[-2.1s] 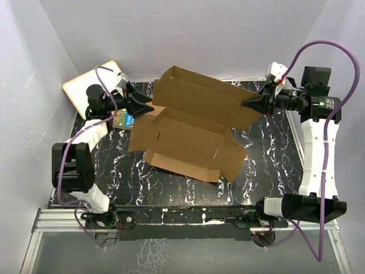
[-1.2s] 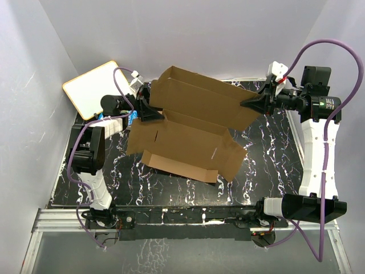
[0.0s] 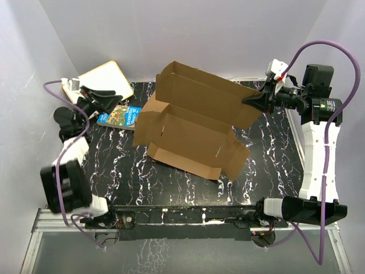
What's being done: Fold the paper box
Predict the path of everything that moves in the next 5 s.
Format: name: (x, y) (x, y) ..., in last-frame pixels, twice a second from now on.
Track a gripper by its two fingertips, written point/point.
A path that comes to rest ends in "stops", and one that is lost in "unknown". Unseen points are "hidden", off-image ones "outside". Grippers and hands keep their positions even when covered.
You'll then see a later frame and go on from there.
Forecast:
unfolded brown cardboard box: (196, 122) (199, 113) (198, 113) (199, 114) (199, 115) (200, 116) (200, 119) (200, 122) (200, 120) (201, 116) (201, 120)
robot's left gripper: (116, 91)/(123, 95) (130, 122)/(131, 122) (143, 144)/(143, 144) (145, 136)/(146, 136) (158, 140)/(159, 140) (159, 147)/(160, 147) (160, 148)/(160, 148) (154, 144)/(159, 144) (145, 151)/(148, 150) (128, 125)/(137, 124) (121, 114)/(129, 110)
robot's right gripper: (242, 99)/(242, 98) (244, 93)/(245, 92) (244, 94)/(244, 93) (243, 95)/(243, 94) (242, 95)/(243, 94) (242, 98)/(242, 97) (241, 100)/(241, 99) (241, 101)/(241, 100) (244, 90)/(245, 90) (244, 88)/(245, 87) (243, 97)/(243, 96)

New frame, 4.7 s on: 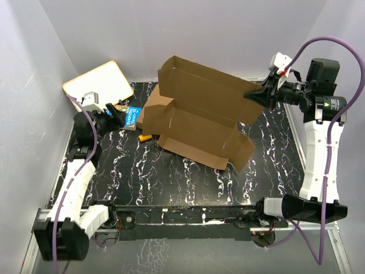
unfolded brown cardboard box: (201, 114) (201, 125) (201, 131) (200, 119) (200, 93) (201, 85) (204, 79) (205, 82) (205, 88) (206, 92) (207, 96)
robot's left gripper: (113, 116)/(125, 113) (132, 119)/(140, 117) (133, 118)/(144, 123) (142, 120)/(150, 122) (174, 111)/(181, 106) (186, 105)/(195, 97) (193, 95)/(194, 94) (193, 96)/(194, 93) (169, 109)/(178, 108) (133, 114)/(154, 122) (127, 107)/(145, 111)
robot's right gripper: (244, 93)/(244, 92) (242, 104)/(242, 103) (241, 110)/(241, 109) (242, 98)/(242, 97) (242, 73)/(242, 72) (239, 78)/(239, 78) (241, 80)/(241, 80) (242, 80)/(242, 81) (244, 80)/(244, 80) (253, 77)/(253, 76) (256, 77)/(256, 76)

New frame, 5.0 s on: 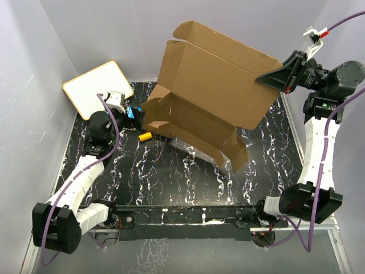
unfolded brown cardboard box: (207, 96) (208, 106) (209, 117) (209, 125) (210, 127) (209, 130) (206, 133) (203, 138) (202, 139) (204, 125) (212, 116)
robot's left gripper: (128, 107)/(145, 111) (151, 112)/(152, 112) (152, 122)/(153, 122) (156, 138)/(157, 138) (165, 131)/(166, 132) (161, 141)/(162, 141) (157, 146)/(158, 147) (153, 149)/(160, 152) (156, 152)/(158, 152) (165, 135)/(166, 136) (172, 126)/(173, 126)
robot's right gripper: (256, 77)/(256, 76) (259, 76)/(259, 76) (261, 77)/(261, 76) (252, 100)/(253, 99) (246, 97)/(246, 96) (241, 111)/(241, 111) (240, 118)/(240, 117) (238, 124)/(238, 124) (236, 127)/(236, 126) (235, 102)/(236, 102) (244, 103)/(244, 102)

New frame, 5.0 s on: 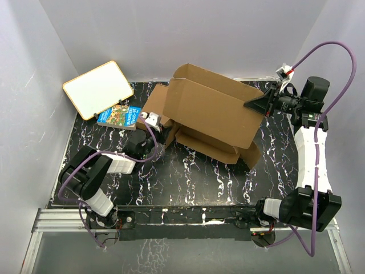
robot's left gripper: (172, 126)/(173, 126) (163, 128)/(172, 132) (134, 118)/(143, 120) (153, 125)/(158, 127) (163, 125)/(170, 131) (169, 127)/(176, 136) (172, 123)/(180, 132) (176, 124)/(182, 130) (180, 122)/(182, 124) (179, 120)/(183, 123) (181, 120)/(182, 121)

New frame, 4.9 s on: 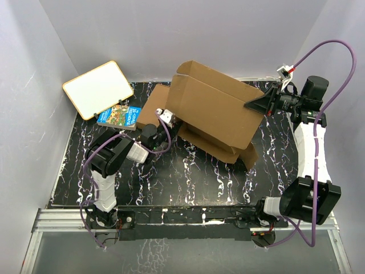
unfolded brown cardboard box: (216, 112) (211, 128) (206, 143) (202, 155) (202, 155) (201, 155) (201, 155) (201, 155) (200, 156) (200, 156) (204, 151)
robot's left gripper: (181, 120)/(183, 121) (180, 124)/(181, 125) (165, 150)/(166, 151) (158, 162)/(160, 162) (156, 162)/(160, 163) (154, 164)/(160, 166) (155, 165)/(156, 165) (154, 159)/(160, 161) (156, 157)/(161, 159) (159, 157)/(160, 158) (155, 145)/(171, 149)
robot's right gripper: (244, 103)/(244, 103) (247, 95)/(248, 94) (240, 117)/(240, 117) (236, 127)/(237, 127) stops

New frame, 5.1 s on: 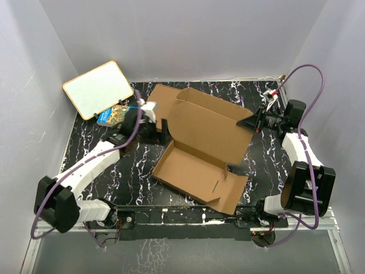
unfolded brown cardboard box: (205, 150) (205, 144) (203, 145) (200, 146) (197, 146) (195, 149) (195, 152) (192, 147) (192, 145) (195, 139) (198, 132)
robot's left gripper: (155, 136)/(172, 138) (158, 115)/(167, 115) (170, 105)/(174, 109) (173, 110)/(173, 110) (164, 114)/(164, 114) (155, 124)/(155, 125) (153, 131)/(154, 131) (151, 129)/(152, 129) (152, 129)/(153, 129) (153, 129)/(154, 129) (156, 122)/(157, 122)
robot's right gripper: (237, 122)/(237, 122) (238, 114)/(238, 113) (232, 116)/(232, 116) (231, 114)/(231, 113) (230, 115)/(234, 109) (230, 136)/(238, 127) (233, 142)/(245, 135) (236, 148)/(246, 143) (238, 149)/(246, 147) (240, 147)/(240, 146) (240, 136)/(240, 136)

